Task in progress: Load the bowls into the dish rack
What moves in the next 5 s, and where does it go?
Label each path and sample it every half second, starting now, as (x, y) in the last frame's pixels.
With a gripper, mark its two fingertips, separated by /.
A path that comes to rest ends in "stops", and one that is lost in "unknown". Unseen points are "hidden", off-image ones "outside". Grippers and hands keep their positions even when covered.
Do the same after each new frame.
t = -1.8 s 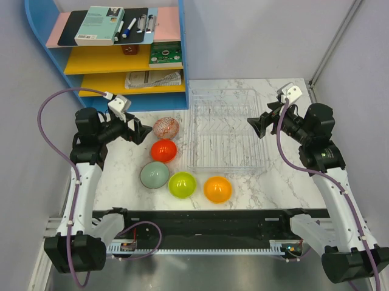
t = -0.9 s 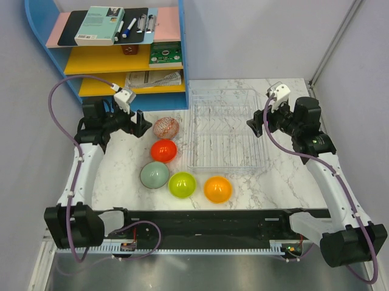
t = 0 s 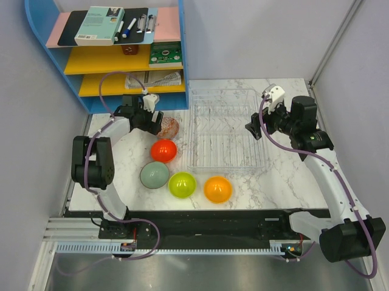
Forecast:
patterned ceramic bowl: (166, 128) (166, 128) (166, 128) (164, 120) (179, 115) (185, 118) (190, 120) (191, 121) (192, 122) (193, 121) (192, 126)
robot's left gripper: (146, 122)/(161, 129) (152, 126)/(161, 129) (160, 125)/(160, 125) (156, 113)/(156, 113) (178, 107)/(178, 107) (188, 110)/(188, 110) (188, 109)/(188, 109) (189, 110)/(189, 110) (191, 112)/(191, 112) (191, 110)/(191, 110) (188, 107)/(194, 116)
robot's right gripper: (246, 125)/(263, 112) (246, 126)/(263, 113) (246, 126)/(262, 113) (236, 115)/(250, 104) (222, 106)/(226, 103) (205, 121)/(206, 120) (205, 124)/(203, 123) (203, 125)/(202, 125) (203, 121)/(201, 123) (202, 120)/(201, 122) (200, 124)/(200, 126)

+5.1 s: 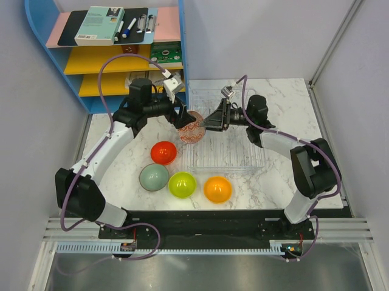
patterned ceramic bowl: (192, 127) (224, 104) (241, 102) (241, 110) (238, 114) (236, 117) stops
pale green ceramic bowl: (154, 177) (154, 177) (154, 177) (154, 177) (154, 177) (154, 177) (154, 177) (154, 177) (152, 177) (150, 179) (154, 156)
robot's left gripper: (185, 104)/(196, 118) (148, 106)/(163, 115) (130, 123)/(147, 130) (127, 124)/(144, 131) (126, 125)/(144, 132) (127, 125)/(144, 132) (128, 127)/(145, 135) (136, 152)/(148, 164) (141, 167)/(148, 176) (147, 172)/(147, 172) (144, 145)/(144, 145)
robot's right gripper: (199, 124)/(201, 127) (221, 105)/(231, 106) (235, 97)/(251, 93) (235, 110)/(250, 104) (229, 115)/(244, 109) (227, 120)/(241, 114) (225, 121)/(242, 113) (228, 107)/(247, 96) (227, 106)/(246, 95) (225, 108)/(244, 98) (207, 116)/(221, 108)

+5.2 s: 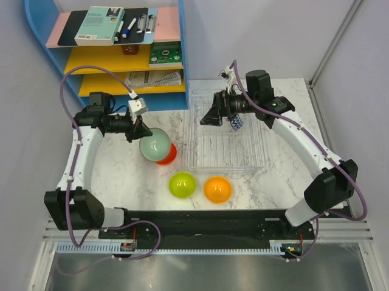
pale green ceramic bowl: (155, 145) (179, 127) (188, 127) (189, 126) (191, 124) (199, 116) (207, 109) (215, 102) hidden hidden (204, 116)
robot's left gripper: (152, 133)/(152, 133) (177, 116)/(177, 116) (186, 116)/(186, 116) (187, 115)/(187, 115) (187, 115)/(187, 115) (186, 110)/(188, 119) (141, 113)/(153, 124) (137, 131)/(151, 141) (134, 133)/(148, 143) stops
robot's right gripper: (201, 122)/(211, 115) (199, 119)/(201, 122) (199, 122)/(201, 123) (198, 123)/(199, 124) (197, 125)/(198, 127) (196, 127)/(197, 130) (202, 119)/(210, 121) (208, 108)/(224, 105) (208, 111)/(224, 105) (201, 110)/(217, 103) (197, 119)/(211, 111)

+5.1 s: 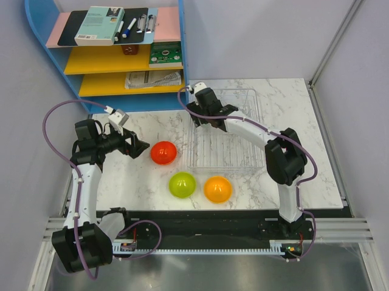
red bowl: (163, 153) (163, 153) (163, 153) (163, 153) (163, 153) (163, 150) (164, 146) (181, 136) (185, 134) (188, 132) (189, 132)
robot's left gripper: (135, 134)/(149, 144) (135, 133)/(148, 144) (135, 134)/(149, 144) (139, 134)/(151, 142) (151, 141)/(163, 148) (157, 150)/(158, 150) (159, 138)/(159, 138) (182, 125)/(182, 125) (183, 123)/(183, 123) (187, 120)/(187, 120) (188, 120)/(188, 120)
robot's right gripper: (197, 119)/(211, 111) (195, 122)/(209, 114) (194, 124)/(210, 114) (196, 113)/(213, 102) (203, 113)/(220, 100) (207, 117)/(224, 101) (208, 124)/(223, 111) (199, 131)/(205, 128) (199, 128)/(201, 129) (198, 127)/(199, 129) (198, 130)/(199, 132)

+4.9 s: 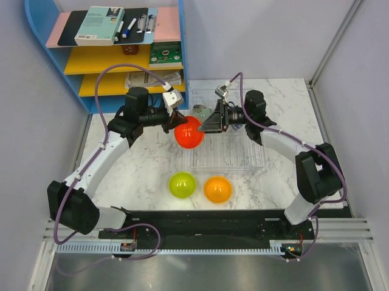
red bowl: (189, 132) (189, 132) (195, 133) (226, 123) (247, 127) hidden hidden (244, 137) (244, 139) hidden (243, 141)
robot's left gripper: (188, 120)/(188, 120) (188, 119)/(188, 119) (171, 109)/(182, 126) (160, 143)/(168, 159) (160, 158)/(167, 174) (160, 160)/(167, 176) (160, 160)/(167, 176) (160, 161)/(167, 177) (160, 160)/(166, 177) (170, 169)/(174, 185) (173, 175)/(176, 183)
robot's right gripper: (198, 129)/(199, 132) (198, 130)/(198, 132) (200, 132)/(204, 133) (226, 126)/(238, 120) (243, 138)/(257, 129) (242, 145)/(253, 134) (239, 146)/(248, 133) (240, 145)/(246, 132) (236, 149)/(244, 132) (229, 144)/(240, 126) (224, 137)/(238, 118)

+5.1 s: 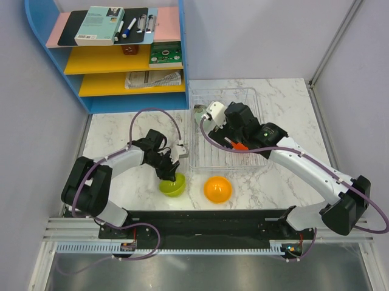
lime green bowl: (173, 185) (169, 170) (170, 149) (184, 136) (186, 136) (186, 136) (186, 136) (190, 136) (204, 131) (211, 126) (207, 129)
robot's left gripper: (174, 177)/(175, 180) (172, 173)/(172, 173) (168, 132)/(168, 132) (183, 124)/(183, 124) (184, 123)/(184, 123) (185, 123)/(185, 123) (185, 123)/(185, 123) (178, 111)/(188, 129) (135, 112)/(150, 124) (125, 131)/(140, 139) (127, 133)/(141, 141)
robot's right gripper: (224, 138)/(238, 119) (230, 125)/(248, 109) (204, 133)/(215, 123) (195, 138)/(199, 134) (193, 134)/(197, 132) (192, 134)/(195, 133) (192, 134)/(194, 134) (193, 134)/(195, 135) (207, 132)/(215, 127) (217, 132)/(226, 120) (215, 141)/(220, 127)

